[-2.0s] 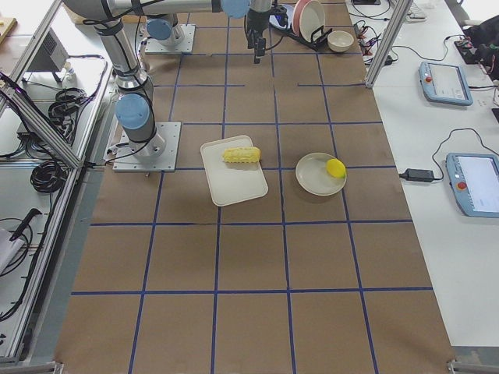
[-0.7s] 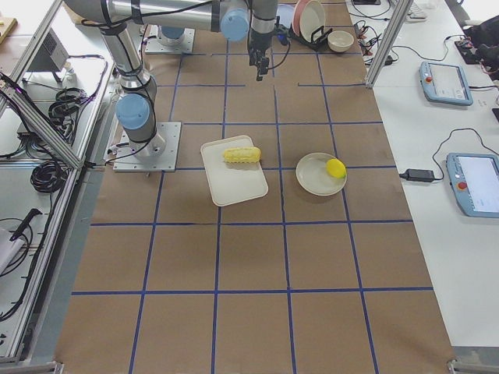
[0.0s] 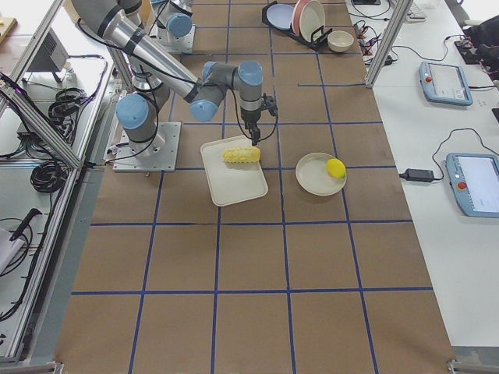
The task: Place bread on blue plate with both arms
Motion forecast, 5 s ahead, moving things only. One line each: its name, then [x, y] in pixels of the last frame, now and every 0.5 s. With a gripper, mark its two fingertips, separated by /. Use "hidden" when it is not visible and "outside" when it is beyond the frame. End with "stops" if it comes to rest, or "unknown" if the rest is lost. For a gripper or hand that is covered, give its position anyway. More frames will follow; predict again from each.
yellow bread roll: [242, 155] [242, 147] [242, 140] [242, 128] [245, 91] [245, 88] [244, 86] [244, 83] [244, 84] [245, 83] [247, 80]
blue plate: [282, 16] [282, 15] [282, 14] [281, 13] hidden hidden hidden [278, 55] [279, 71] [279, 79] [278, 85]
left gripper: [255, 145]/[254, 138] [253, 143]/[253, 136] [251, 142]/[251, 135] [250, 135]/[250, 128] [252, 98]/[253, 91] [252, 95]/[252, 88] [251, 93]/[252, 86] [251, 90]/[252, 83] [251, 91]/[252, 84] [253, 89]/[253, 82] [255, 87]/[256, 79]
right gripper: outside outside outside [282, 9]/[285, 7] [278, 9]/[281, 7] [279, 23]/[282, 20] [281, 36]/[283, 34] [282, 49]/[284, 47] [284, 63]/[286, 61] [286, 58]/[287, 55] [287, 45]/[288, 42]

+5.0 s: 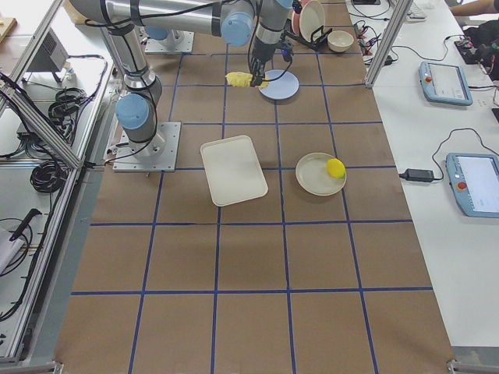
yellow bread roll: [247, 80] [259, 77] [271, 74] [279, 75] [280, 81] stops
left gripper: [255, 87]/[256, 79] [267, 83]/[267, 76] [279, 79]/[279, 73] [287, 79]/[287, 73] [290, 85]/[289, 79] [283, 88]/[282, 81] [273, 89]/[271, 82] [265, 84]/[264, 77] [263, 70]/[262, 62] stops
right gripper: [287, 45]/[288, 42] [282, 37]/[284, 33] [277, 28]/[279, 25] [274, 25]/[276, 21] [273, 27]/[275, 23] [270, 27]/[272, 23] [267, 25]/[269, 21] [264, 22]/[265, 18] stops

